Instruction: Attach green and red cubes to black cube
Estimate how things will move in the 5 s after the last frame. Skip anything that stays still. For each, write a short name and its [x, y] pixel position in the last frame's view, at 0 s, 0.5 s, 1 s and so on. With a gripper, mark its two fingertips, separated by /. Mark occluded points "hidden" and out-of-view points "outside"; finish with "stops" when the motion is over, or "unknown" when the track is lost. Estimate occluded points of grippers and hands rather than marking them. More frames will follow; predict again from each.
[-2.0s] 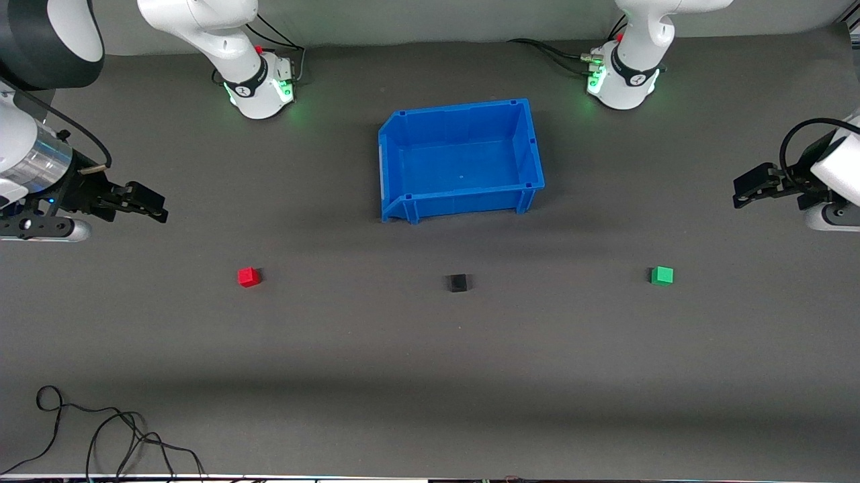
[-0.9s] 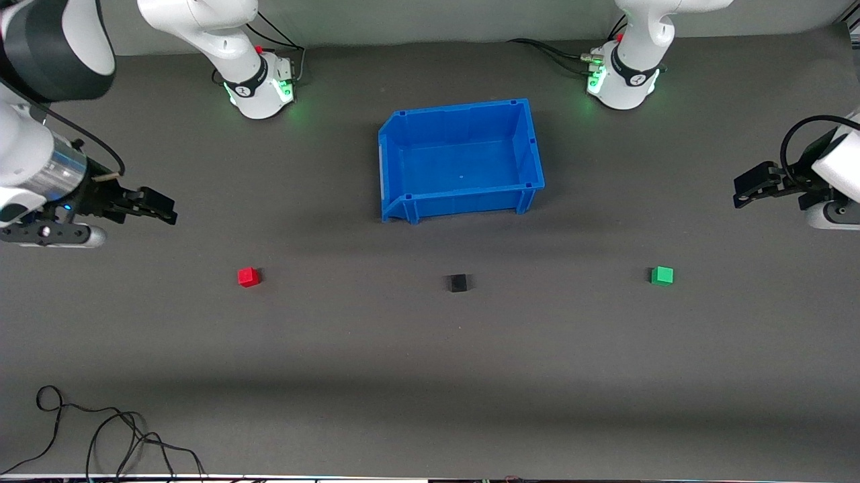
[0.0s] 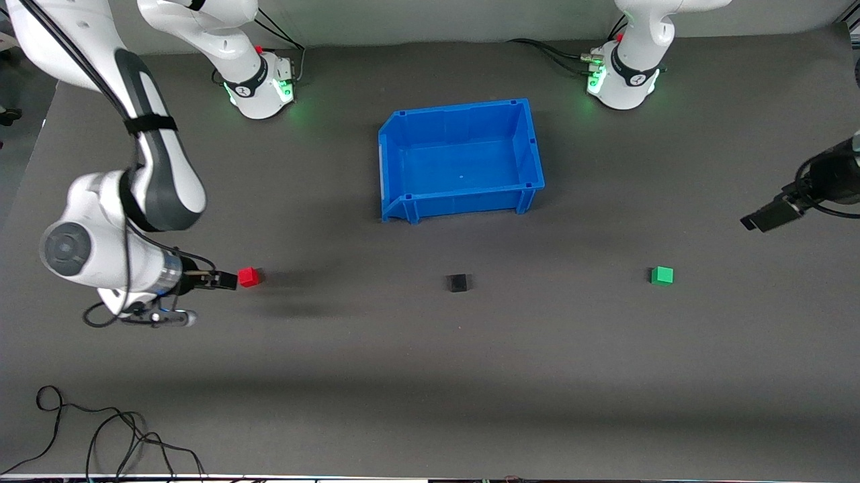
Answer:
red cube: [249, 278] [249, 278] [249, 278] [249, 278] [249, 278] [249, 278] [249, 278] [249, 278] [249, 278] [253, 279] [290, 283]
robot's left gripper: [747, 224]/[785, 194] [758, 247]/[767, 200] [728, 269]/[725, 226] [691, 282]/[687, 245] [670, 295]/[666, 261] [664, 292]/[662, 268] [663, 288]/[662, 274] stops
robot's right gripper: [196, 285]/[234, 286] [225, 294]/[260, 293] [236, 290]/[269, 289] [246, 289]/[264, 288] [247, 289]/[260, 289] [232, 291]/[261, 283] [236, 291]/[265, 281] [239, 285]/[268, 277] [245, 280]/[259, 276] [248, 280]/[261, 280] [283, 284]/[296, 291]

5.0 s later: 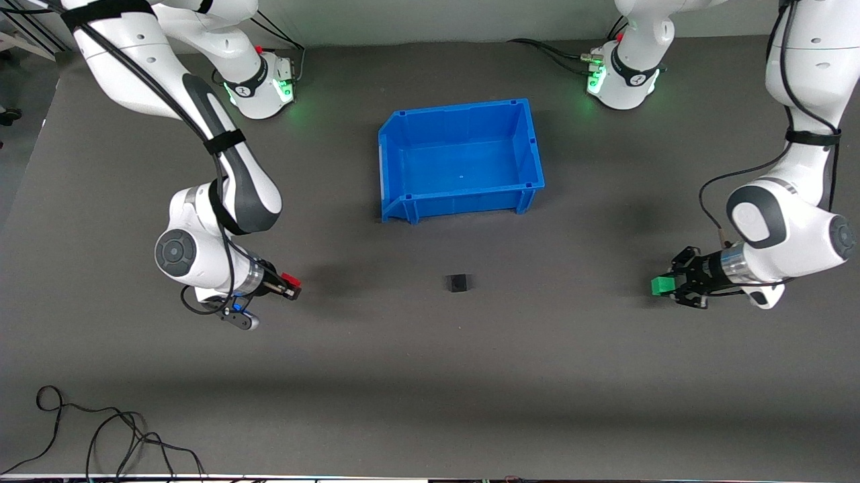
red cube: [289, 283] [330, 294] [368, 305] [397, 296] [417, 295] [430, 293] stops
green cube: [662, 286] [603, 287] [545, 284] [503, 274] [481, 273] [474, 275] [469, 279] [464, 285] [461, 290] stops
robot's left gripper: [665, 294]/[663, 280] [606, 298]/[604, 283] [545, 293]/[543, 279] [501, 281]/[498, 267] [479, 281]/[477, 268] [474, 283]/[471, 271] [468, 284]/[465, 272] [466, 293]/[462, 280] [462, 294]/[458, 281] [476, 309]/[469, 276] [538, 320]/[539, 285]
robot's right gripper: [283, 284]/[296, 291] [327, 289]/[336, 302] [368, 299]/[371, 316] [397, 288]/[398, 304] [418, 290]/[418, 306] [433, 285]/[432, 301] [432, 287]/[431, 302] [430, 289]/[430, 304] [431, 289]/[430, 304] [433, 283]/[433, 313] [422, 290]/[422, 328]

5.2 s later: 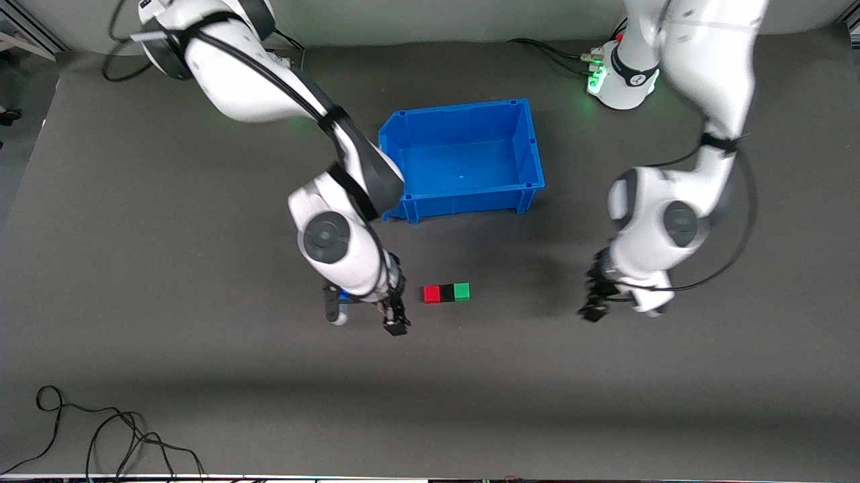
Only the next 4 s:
robot's left gripper: [583, 312]/[590, 277] [665, 265]/[694, 241] [709, 244]/[756, 240] [737, 217]/[791, 215] [728, 210]/[781, 208] [738, 207]/[795, 205] [743, 201]/[802, 199] stops
robot's right gripper: [400, 282]/[404, 322] [314, 238]/[337, 278] [201, 210]/[241, 239] [142, 213]/[192, 219] [135, 220]/[186, 221] [135, 220]/[186, 220] [114, 224]/[163, 224] [115, 220]/[162, 219] [108, 224]/[157, 223]

